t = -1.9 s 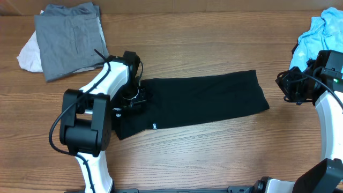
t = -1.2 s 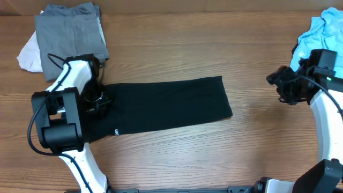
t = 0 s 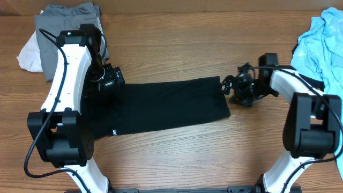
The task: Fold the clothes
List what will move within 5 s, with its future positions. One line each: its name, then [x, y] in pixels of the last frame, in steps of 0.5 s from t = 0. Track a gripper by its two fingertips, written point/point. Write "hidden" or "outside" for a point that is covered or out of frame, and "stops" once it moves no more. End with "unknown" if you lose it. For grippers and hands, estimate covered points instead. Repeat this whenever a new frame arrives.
black garment: [152, 108] [153, 108] [158, 107] [162, 105] [159, 106] stops
robot's right gripper: [215, 92]/[230, 101] [208, 106]/[210, 107] [230, 102]/[231, 103] [233, 97]/[233, 97] [213, 98]/[221, 99] [200, 102]/[208, 103] [196, 80]/[218, 85] [224, 78]/[228, 79] [211, 99]/[212, 99] [195, 110]/[196, 110] [200, 88]/[223, 95]

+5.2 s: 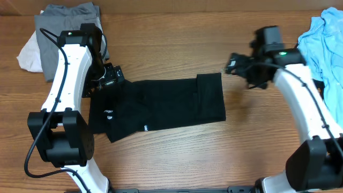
black garment: [157, 106] [157, 106] [157, 106] [155, 107] [166, 105] [192, 103] [186, 103] [180, 103] stops
robot's right gripper: [228, 70]/[251, 80] [220, 83]/[237, 90] [215, 90]/[230, 98] [206, 102]/[211, 105] [227, 104]/[227, 104] [249, 99]/[250, 99] [234, 100]/[235, 100] [205, 100]/[220, 102] [207, 98]/[226, 101] [226, 103]/[237, 105] [216, 117]/[220, 118]

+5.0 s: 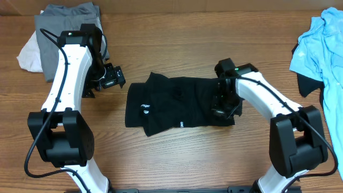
robot's left gripper: [95, 97]/[121, 87] [96, 98]/[122, 87] [97, 98]/[122, 87] [97, 98]/[122, 88] [100, 111]/[125, 101] [100, 111]/[125, 102] [102, 112]/[126, 102] [102, 112]/[126, 102] [108, 103]/[131, 94] [103, 103]/[125, 93] [112, 109]/[131, 100]
robot's right gripper: [216, 117]/[220, 118] [207, 121]/[209, 122] [196, 95]/[206, 98] [195, 88]/[200, 90] [193, 88]/[197, 89] [216, 84]/[225, 87] [213, 116]/[216, 117] [209, 125]/[209, 125] [204, 106]/[226, 112] [202, 100]/[227, 105] [201, 98]/[226, 103]

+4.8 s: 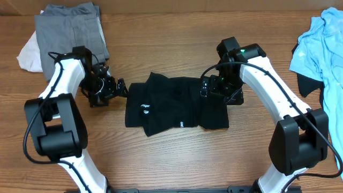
black garment: [177, 103] [177, 103] [180, 103] [184, 103] [180, 104] [158, 108] [149, 105] [160, 107] [165, 109] stops
robot's left gripper: [109, 106]/[129, 96] [115, 110]/[133, 100] [132, 112]/[149, 102] [147, 112]/[151, 110] [150, 111]/[150, 111] [114, 114]/[114, 114] [115, 97]/[115, 97] [146, 103]/[146, 103] [164, 104]/[167, 104] [168, 104]/[178, 104] [156, 100]/[167, 99]
robot's right gripper: [201, 99]/[226, 104] [201, 98]/[226, 103] [201, 97]/[225, 102] [201, 96]/[225, 101] [201, 96]/[225, 101] [200, 95]/[224, 99] [195, 101]/[215, 107] [193, 108]/[200, 110] [191, 109]/[198, 112] [191, 109]/[198, 112] [207, 104]/[213, 107]

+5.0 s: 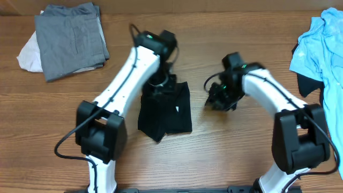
black garment: [165, 109] [165, 109] [165, 109] [166, 109] [171, 109] [176, 109] [176, 109] [176, 109] [177, 108] [177, 107] [184, 108]
robot's left gripper: [156, 100]/[167, 99] [130, 100]/[147, 97] [130, 110]/[148, 108] [132, 108]/[148, 106] [131, 107]/[150, 104] [129, 107]/[153, 104] [143, 105]/[143, 105] [161, 107]/[161, 107] [161, 115]/[161, 115] [154, 115]/[154, 115] [154, 116]/[154, 116]
robot's right gripper: [207, 104]/[213, 107] [185, 100]/[197, 102] [185, 107]/[194, 109] [189, 110]/[190, 110] [205, 112]/[207, 113] [208, 98]/[215, 99] [178, 89]/[178, 89] [176, 102]/[176, 102] [188, 97]/[188, 97] [181, 111]/[183, 111] [194, 125]/[195, 125]

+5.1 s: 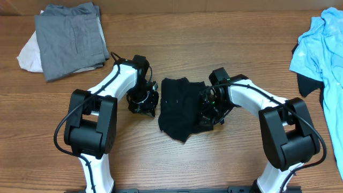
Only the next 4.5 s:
black garment: [186, 109] [186, 109] [186, 109] [177, 98] [162, 80] [146, 63] [115, 38] [94, 36] [77, 35] [77, 40]
robot's left gripper: [154, 116]/[154, 116] [148, 108]/[169, 106] [158, 102]/[177, 99] [172, 101]/[183, 98] [175, 90]/[176, 90] [130, 53]/[131, 53] [104, 25]/[106, 25] [83, 18]/[85, 18] [60, 25]/[62, 25] [53, 39]/[55, 38]
robot's right gripper: [196, 125]/[196, 125] [191, 102]/[210, 106] [191, 92]/[211, 95] [193, 90]/[213, 93] [198, 98]/[219, 101] [198, 102]/[219, 105] [198, 102]/[219, 106] [199, 103]/[220, 108] [199, 104]/[221, 109] [199, 105]/[221, 110]

